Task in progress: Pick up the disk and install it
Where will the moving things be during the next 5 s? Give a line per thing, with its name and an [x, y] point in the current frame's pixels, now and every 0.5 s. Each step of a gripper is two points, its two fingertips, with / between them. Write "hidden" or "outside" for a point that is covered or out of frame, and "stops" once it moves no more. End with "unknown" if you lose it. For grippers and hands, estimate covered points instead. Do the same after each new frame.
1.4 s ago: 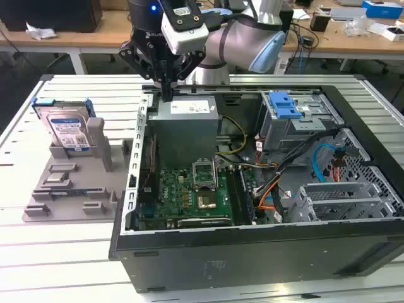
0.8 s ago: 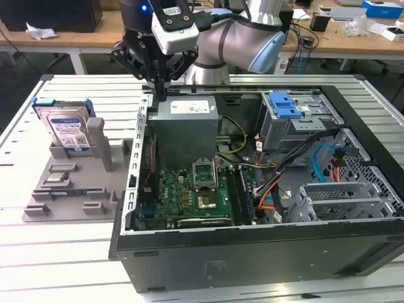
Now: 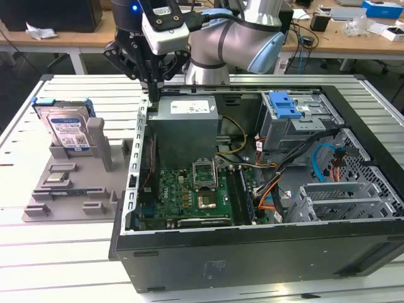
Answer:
black robot gripper: [152, 102]/[157, 101] [146, 102]/[151, 101] [141, 102]/[146, 101] [135, 102]/[140, 101] [129, 102]/[134, 102] [124, 102]/[129, 102] [117, 103]/[122, 102] [110, 103]/[115, 102] [104, 103]/[109, 102] [100, 104]/[104, 103] [93, 104]/[98, 103]

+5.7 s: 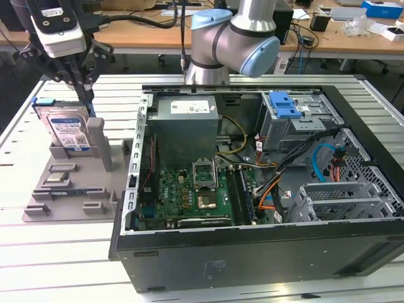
black robot gripper: [85, 104]/[90, 103] [75, 104]/[80, 103] [65, 104]/[70, 104] [57, 105]/[62, 104] [46, 105]/[51, 105] [38, 105]/[43, 105] [34, 105]/[40, 104] [31, 104]/[36, 104] [27, 104]/[32, 103] stops

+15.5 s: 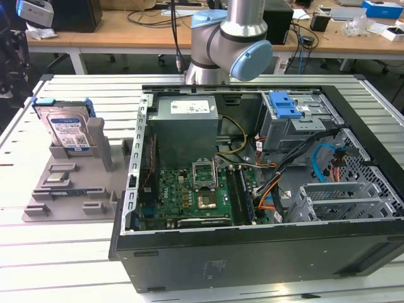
black robot gripper: [18, 109]/[29, 95] [24, 107]/[34, 94] [29, 106]/[39, 93] [34, 105]/[45, 92] [40, 104]/[50, 90] [45, 108]/[54, 95] [49, 114]/[57, 101] [52, 119]/[61, 105] [54, 122]/[63, 108] stops

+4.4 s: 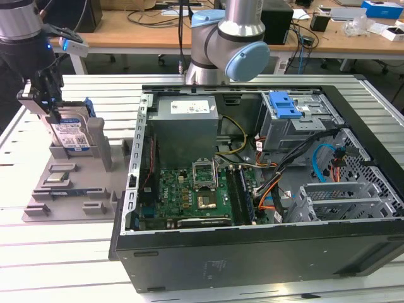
hard disk in blue caddy: [68, 126] [68, 126] [68, 126] [68, 125] [68, 125] [68, 124] [68, 122] [66, 118] [65, 114] [64, 110] [62, 107]
black robot gripper: [55, 123]/[64, 110] [55, 123]/[63, 110] [56, 122]/[62, 113] [57, 122]/[61, 115] [57, 122]/[61, 115] [56, 121]/[60, 114] [55, 119]/[59, 112] [53, 114]/[57, 107] [50, 110]/[55, 103] [48, 105]/[52, 98] [46, 102]/[50, 95]

